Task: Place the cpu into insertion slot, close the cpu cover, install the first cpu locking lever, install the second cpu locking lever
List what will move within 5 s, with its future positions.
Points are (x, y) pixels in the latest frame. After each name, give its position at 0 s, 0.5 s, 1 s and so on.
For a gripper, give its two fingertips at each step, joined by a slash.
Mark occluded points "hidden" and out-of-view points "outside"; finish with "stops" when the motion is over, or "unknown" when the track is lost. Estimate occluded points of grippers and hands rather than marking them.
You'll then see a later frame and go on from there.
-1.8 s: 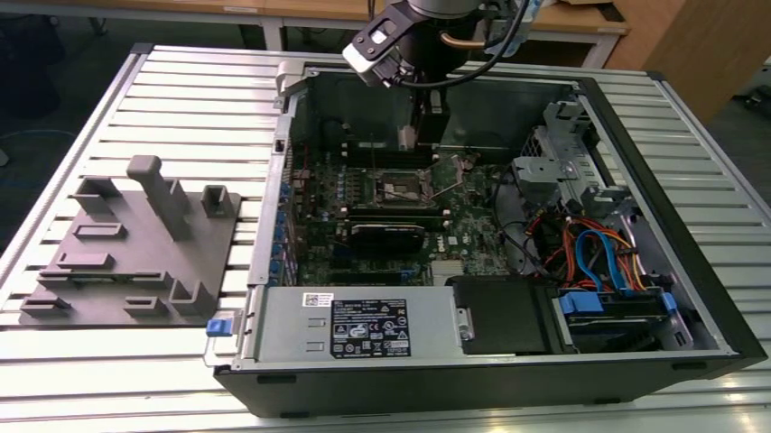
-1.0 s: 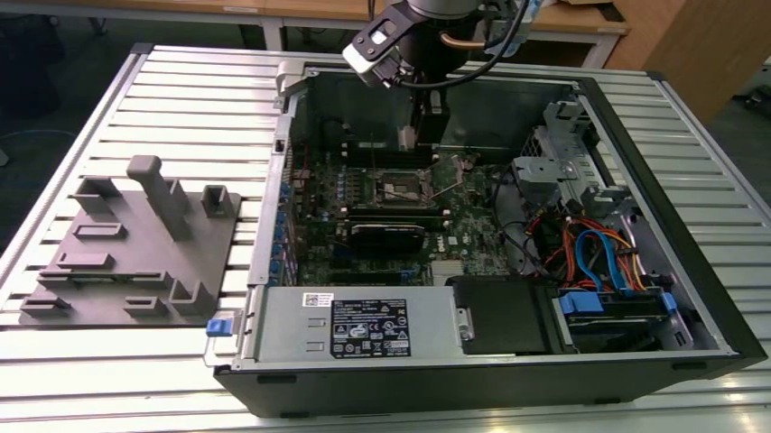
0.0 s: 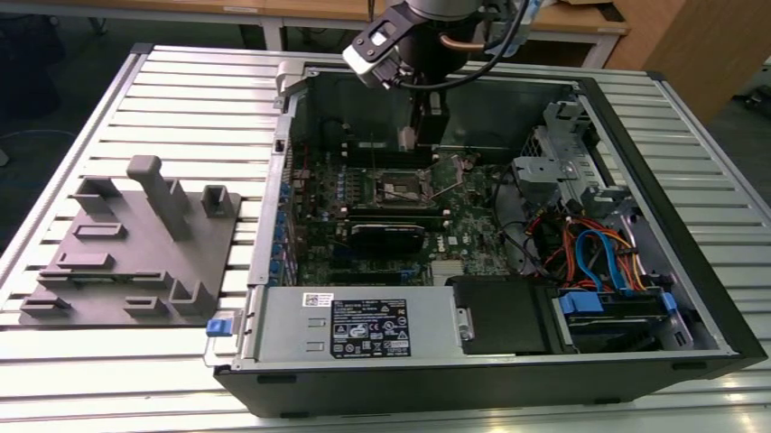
silver square CPU: (416, 140) (414, 144) (414, 147) (413, 150) stops

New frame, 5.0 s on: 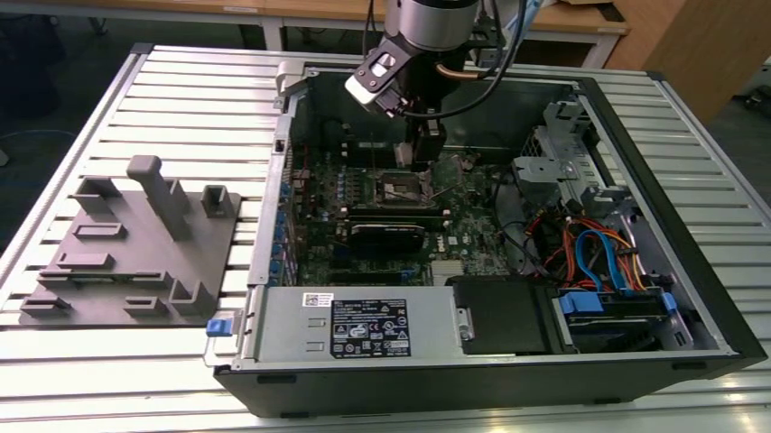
silver square CPU: (412, 155) (412, 155) (412, 157) (411, 160) (410, 161) (410, 162) (410, 163) (410, 163) (409, 166) stops
gripper: (416, 176)/(411, 153) (416, 176)/(411, 153) (416, 178)/(411, 155) (415, 182)/(410, 159) (414, 185)/(409, 162) (414, 185)/(409, 162) (414, 185)/(409, 162) (414, 185)/(409, 163) (414, 186)/(409, 163) stops

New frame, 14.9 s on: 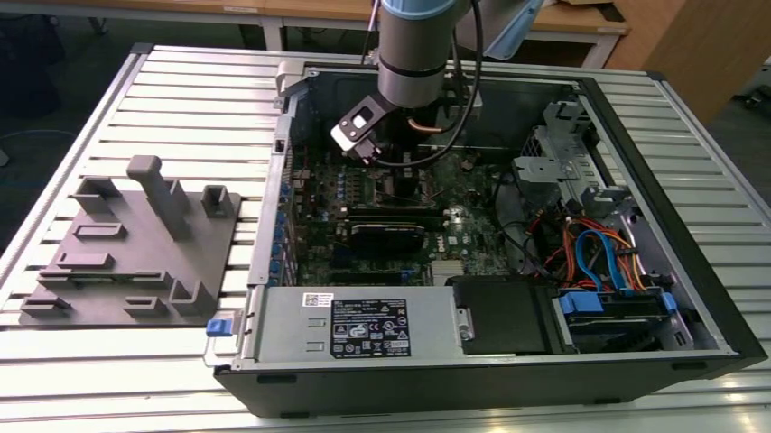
gripper: (399, 205)/(397, 184) (398, 206)/(397, 184) (399, 206)/(397, 184) (399, 207)/(397, 182) (399, 206)/(397, 181) (399, 204)/(397, 178) (400, 200)/(398, 174) (400, 196)/(398, 178) (399, 192)/(398, 183) stops

